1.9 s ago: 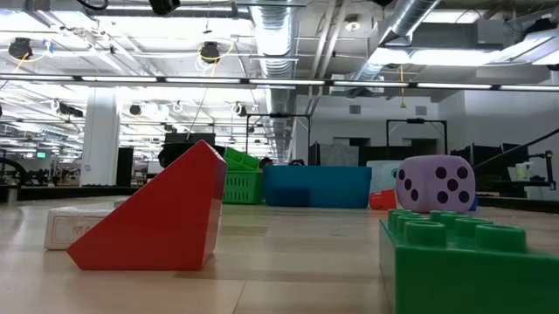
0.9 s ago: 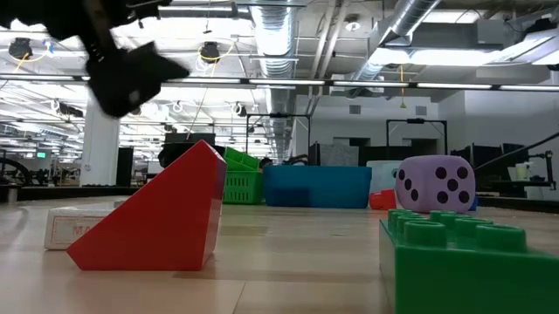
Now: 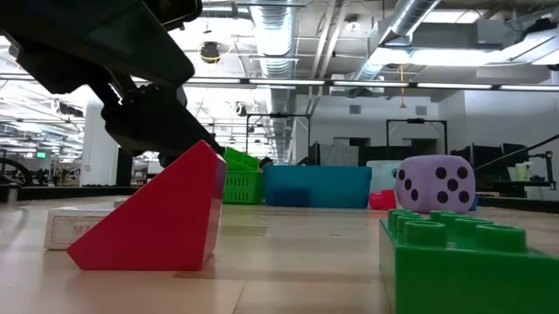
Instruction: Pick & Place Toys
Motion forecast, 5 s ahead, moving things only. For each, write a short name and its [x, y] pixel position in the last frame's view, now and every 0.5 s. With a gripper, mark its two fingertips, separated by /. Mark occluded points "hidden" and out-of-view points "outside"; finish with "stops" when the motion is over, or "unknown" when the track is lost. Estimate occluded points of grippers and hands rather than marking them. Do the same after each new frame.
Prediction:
red wedge block: [164, 218] [164, 218] [164, 218] [159, 220] [153, 222] [114, 190] hidden hidden hidden hidden hidden
robot's left gripper: [218, 155]/[194, 84] [209, 167]/[183, 109] [219, 143]/[189, 62] [253, 206]/[239, 138] [218, 233]/[178, 186] [185, 217]/[159, 181] outside outside outside outside outside

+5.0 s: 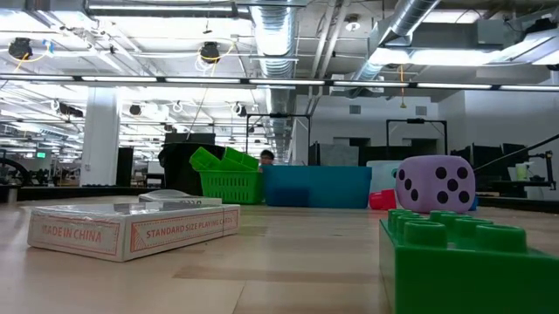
robot's right gripper: outside outside outside outside outside outside outside outside outside outside outside/[286, 9]

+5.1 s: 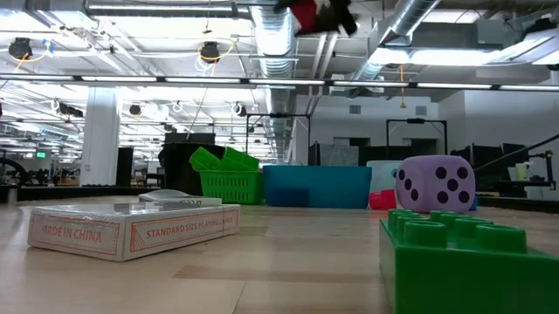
red wedge block: [304, 14] [298, 113] [291, 139] hidden hidden hidden hidden hidden hidden hidden hidden
robot's left gripper: outside outside outside outside outside [305, 39]/outside [304, 51]/[327, 8] [308, 54]/[330, 13] [308, 49]/[329, 7] [305, 42]/outside [304, 42]/[325, 1]
robot's right gripper: [275, 11]/[293, 34] [277, 118]/[300, 132] [264, 136]/[294, 155] [268, 92]/[295, 115] [346, 10]/[364, 37] [451, 14]/[443, 35] [427, 47]/[425, 59] [430, 98]/[415, 109] [440, 111]/[431, 116] [417, 113]/[413, 114] [418, 113]/[413, 114]

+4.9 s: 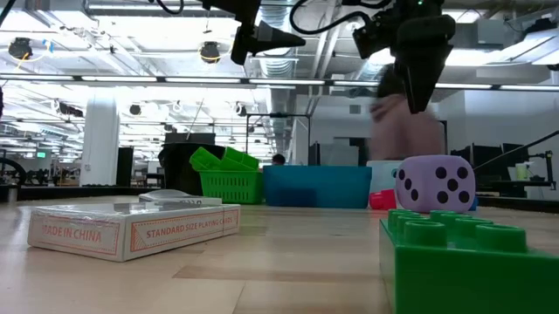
robot's left gripper: [305, 42]/[325, 0] [304, 43]/[325, 1] [305, 41]/outside [300, 45]/[321, 4] [294, 48]/[317, 10] [291, 50]/[314, 12] stops
robot's right gripper: [418, 112]/[413, 114] [402, 111]/[387, 113] [399, 93]/[390, 103] [450, 100]/[440, 115] [490, 70]/[457, 108] [503, 52]/[476, 105] [486, 31]/[465, 86] [466, 57]/[465, 104] [454, 96]/[453, 117] [444, 123]/[443, 136] [445, 136]/[430, 142]

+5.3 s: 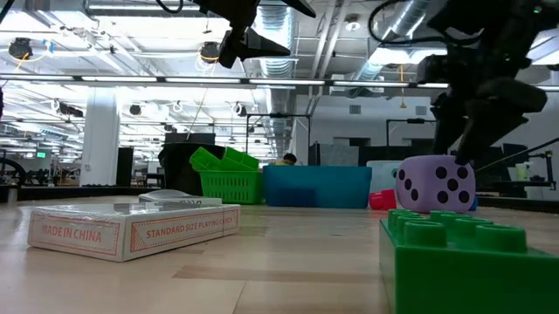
large purple die: [435, 184] [435, 184] [435, 184] [435, 184] [435, 184] [435, 184] [433, 182] [430, 180] [427, 177] stops
robot's right gripper: [456, 164]/[434, 157] [422, 146]/[404, 137] [439, 148]/[412, 144] [445, 147]/[416, 148] [446, 147]/[416, 150] [444, 148]/[415, 151] [441, 151]/[412, 154] [437, 173]/[410, 171] [427, 163]/[405, 167] [423, 161]/[408, 167] [418, 160]/[408, 165]

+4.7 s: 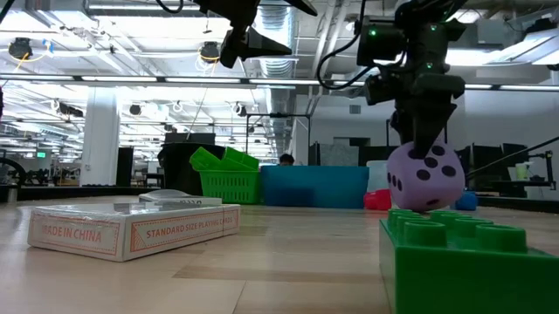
large purple die: [425, 176] [425, 176] [436, 178] [436, 183] stops
robot's right gripper: [419, 161]/[408, 166] [420, 160]/[410, 164] [426, 136]/[417, 143] [418, 143]/[413, 147] [431, 158]/[426, 162] [426, 153]/[418, 157] [420, 150]/[413, 157] [427, 141]/[415, 157] [443, 138]/[418, 156] [454, 130]/[406, 148] [447, 150]/[405, 158]

